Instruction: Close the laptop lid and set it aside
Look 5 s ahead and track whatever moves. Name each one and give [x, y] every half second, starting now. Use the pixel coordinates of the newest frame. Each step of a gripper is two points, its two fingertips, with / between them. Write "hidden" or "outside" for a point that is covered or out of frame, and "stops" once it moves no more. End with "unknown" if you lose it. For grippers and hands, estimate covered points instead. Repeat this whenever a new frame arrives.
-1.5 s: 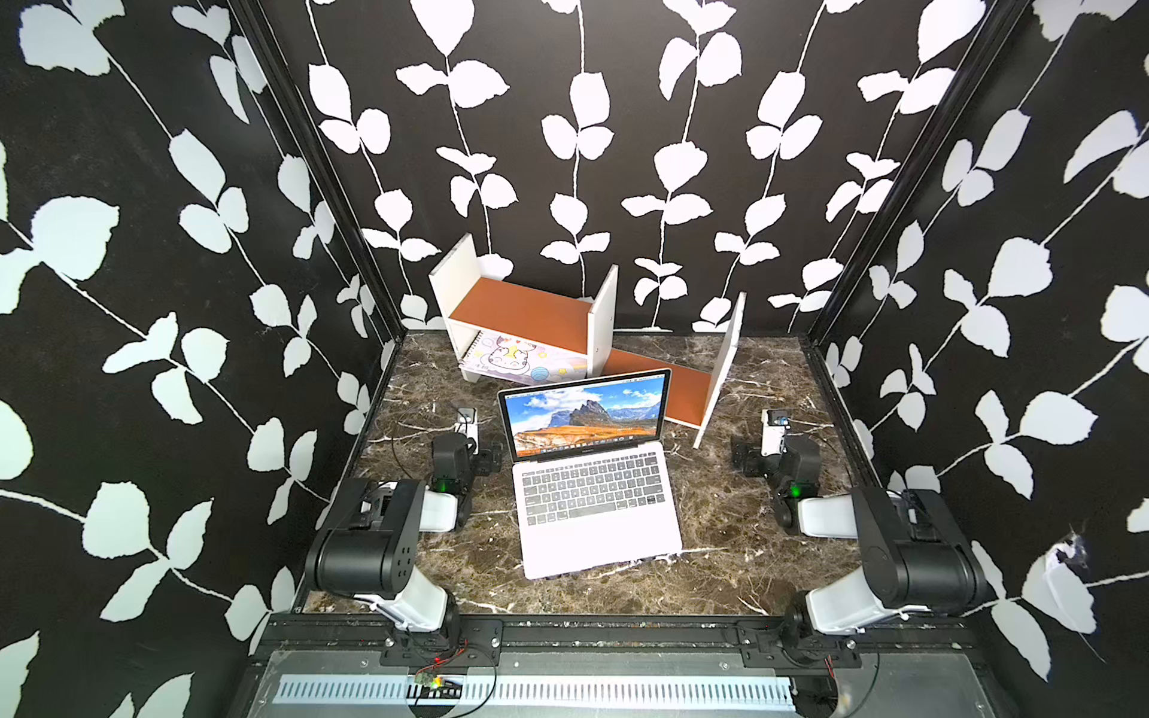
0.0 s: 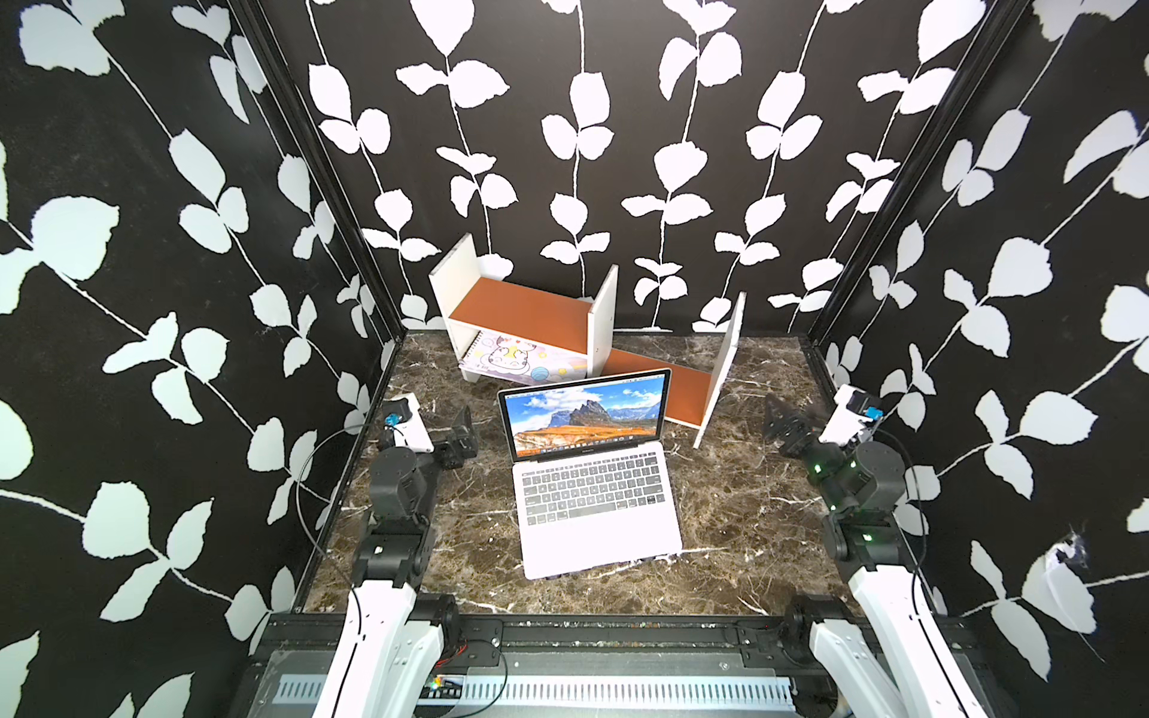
silver laptop: [592, 472] [592, 472] [592, 472] [592, 472] [592, 472] [592, 472] [592, 478] [592, 482] [593, 487] [594, 492] [596, 497]
left gripper: [467, 406]/[460, 427] [483, 389]/[475, 410] [499, 372]/[491, 394] [515, 355]/[506, 377] [530, 341]/[526, 355] [551, 365]/[547, 373] [559, 383]/[555, 388] [562, 390]/[558, 396] [563, 398]/[559, 403] [563, 406]/[560, 411] [570, 424]/[566, 430]
right gripper: [768, 395]/[767, 425] [743, 413]/[743, 439] [718, 432]/[719, 452] [693, 451]/[695, 465] [680, 456]/[684, 465] [658, 441]/[660, 447] [641, 399]/[642, 405] [597, 377]/[599, 382] [594, 390]/[596, 396] [603, 412]/[605, 417] [608, 438]/[610, 443]

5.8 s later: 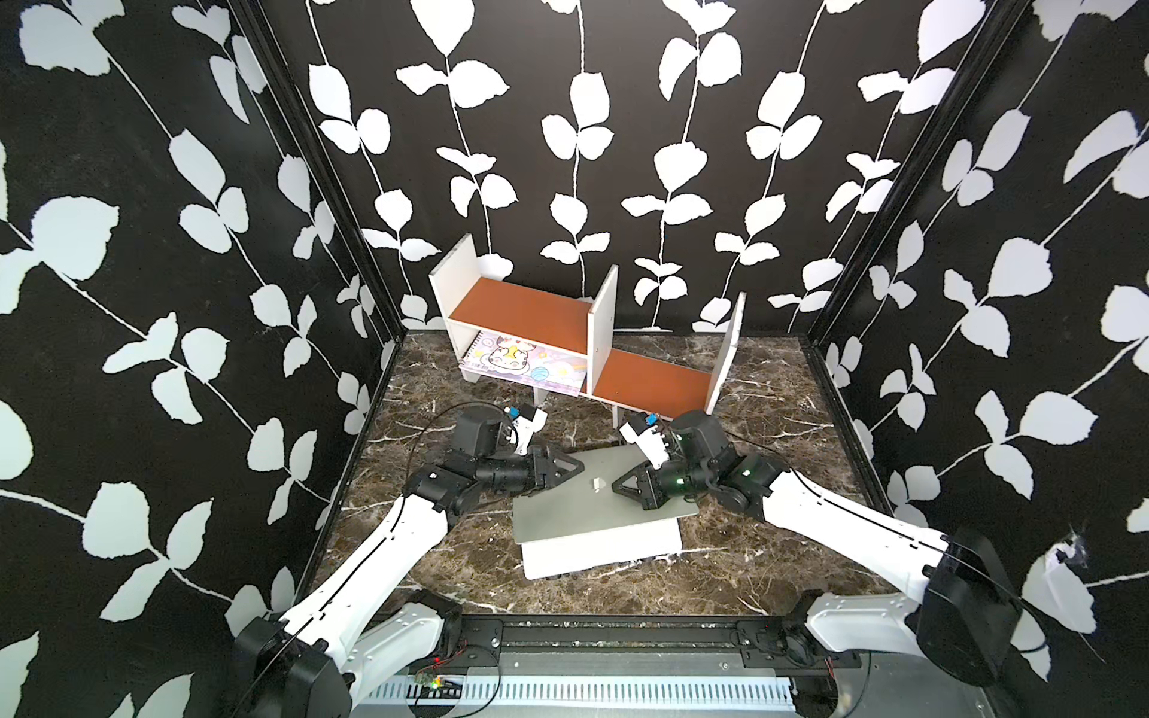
left gripper: [585, 465]/[582, 470] [582, 485]/[578, 490] [575, 487]/[572, 493] [565, 479]/[559, 493] [549, 484]/[548, 503] [546, 487]/[547, 506] [552, 479]/[553, 500] [558, 470]/[558, 494] [563, 475]/[562, 487] [564, 474]/[563, 481] [563, 458]/[563, 465]
right gripper: [612, 485]/[614, 490] [612, 494]/[614, 499] [613, 503]/[617, 507] [628, 501]/[633, 509] [647, 504]/[650, 513] [653, 508]/[655, 517] [652, 509]/[654, 517] [652, 510]/[653, 517] [649, 510]/[651, 517] [652, 502]/[653, 512] [667, 468]/[668, 483]

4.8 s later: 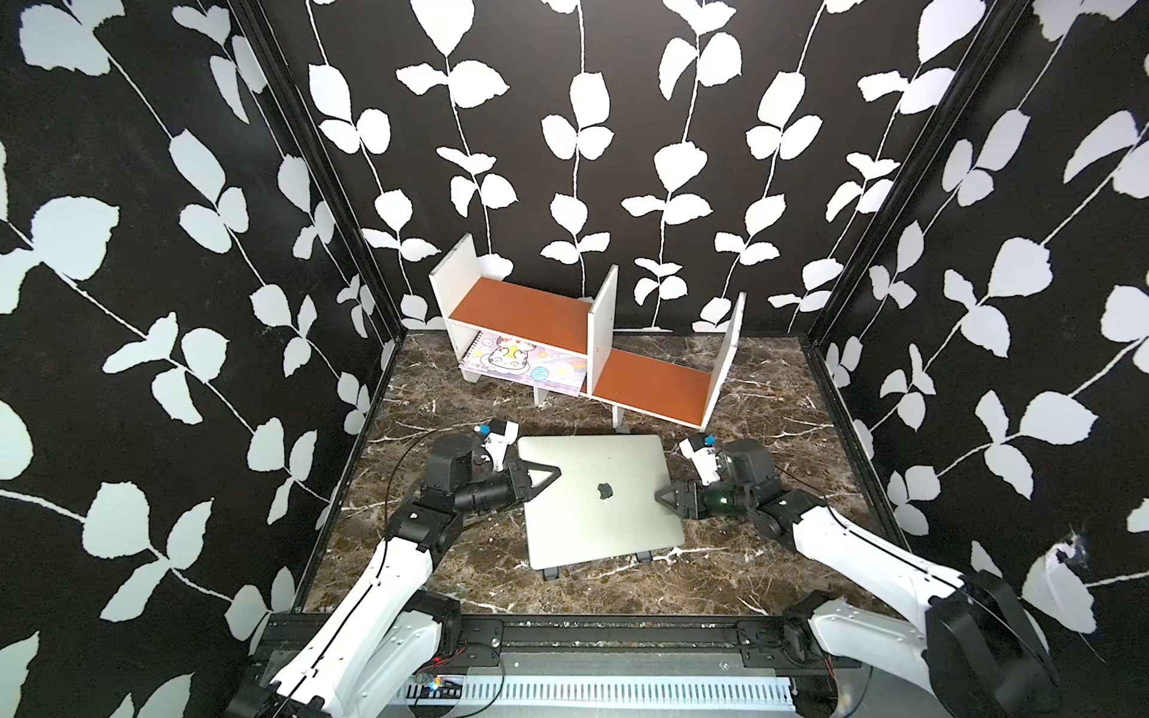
silver laptop: [601, 497] [611, 469] [621, 440] [631, 408] [634, 388] [638, 374] [645, 345] [627, 306] [592, 260] [583, 253] [575, 246]
left gripper: [562, 470]/[562, 477] [563, 440]/[563, 447] [565, 409]/[565, 416] [571, 373]/[571, 380] [573, 351]/[573, 359] [553, 343]/[555, 355] [499, 330]/[505, 354] [512, 312]/[516, 339] [569, 291]/[567, 316] [557, 282]/[555, 302] [544, 273]/[543, 287]
right gripper: [655, 494]/[657, 506] [684, 430]/[685, 449] [714, 366]/[712, 391] [726, 344]/[722, 369] [718, 353]/[716, 367] [713, 345]/[713, 352] [722, 323]/[722, 330] [703, 291]/[703, 298] [666, 253]/[666, 260] [679, 252]/[677, 264] [692, 251]/[688, 267]

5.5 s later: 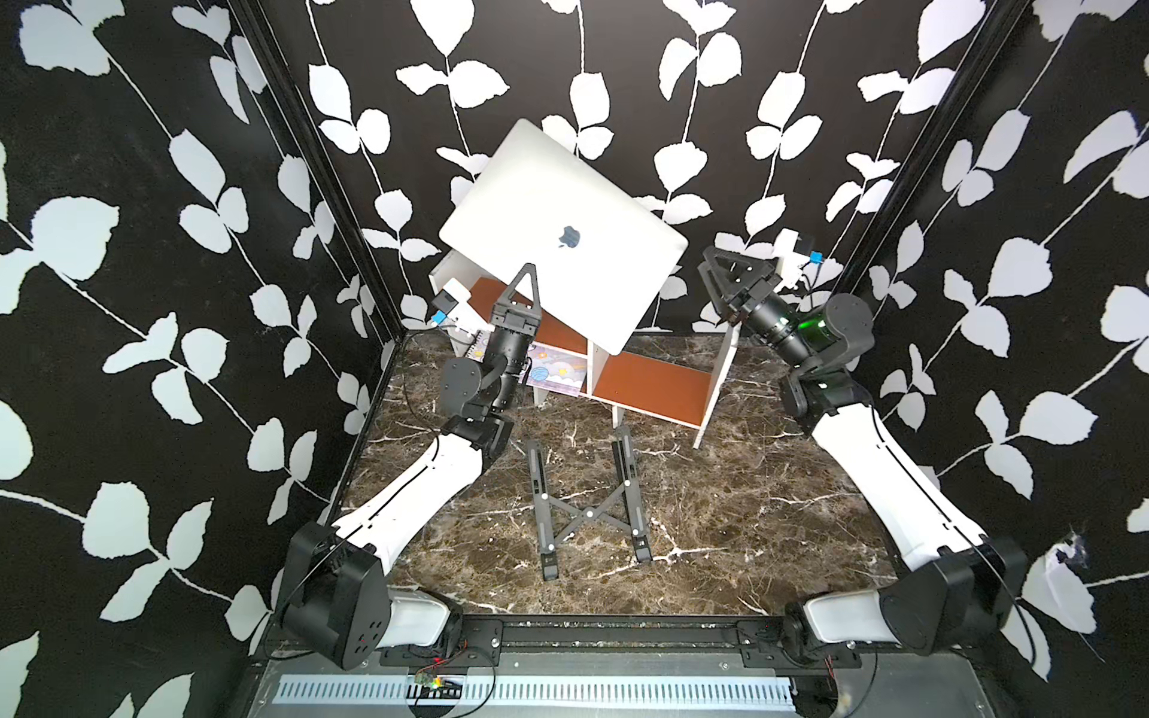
silver laptop: [566, 239] [504, 233] [489, 259] [499, 274] [510, 284] [514, 291] [520, 302] [524, 311] stops
left gripper: [531, 264]/[531, 273] [478, 262]/[479, 271] [467, 282]/[469, 291] [476, 294]/[478, 303] [486, 300]/[488, 309] [491, 307]/[492, 316] [496, 315]/[497, 325] [501, 320]/[501, 333] [502, 315]/[504, 340] [497, 313]/[500, 344] [484, 354]/[490, 379]
right gripper: [706, 250]/[698, 271] [733, 255]/[724, 276] [741, 262]/[732, 281] [741, 265]/[732, 283] [741, 266]/[732, 284] [742, 266]/[733, 285] [744, 268]/[735, 287] [745, 270]/[736, 289] [747, 271]/[738, 289] [745, 274]/[736, 292] [748, 299]/[742, 321]

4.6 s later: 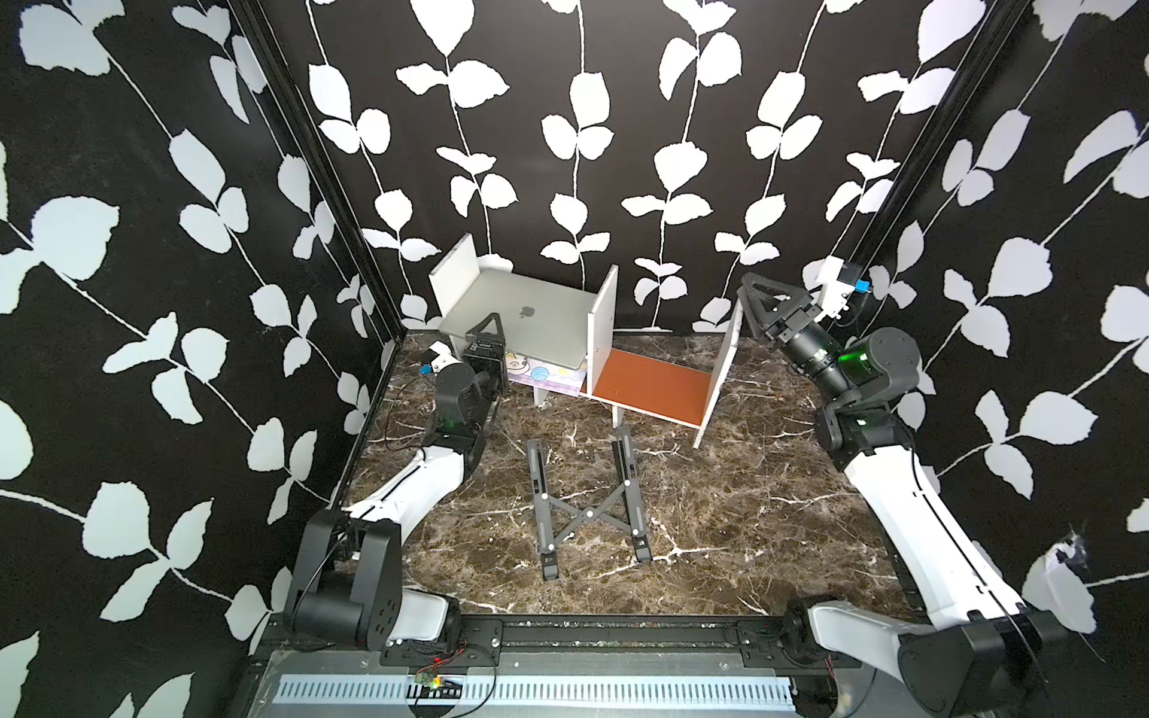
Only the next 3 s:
left gripper: [496, 312]/[499, 345] [481, 364]/[488, 388] [472, 425]/[465, 443] [420, 445]/[461, 447] [407, 448]/[465, 445] [420, 441]/[473, 440] [434, 434]/[481, 434]
right gripper: [745, 275]/[736, 293] [749, 305]/[743, 328] [772, 384]/[768, 418] [763, 426]/[784, 439] [757, 441]/[791, 444] [753, 436]/[792, 440] [749, 432]/[793, 435]

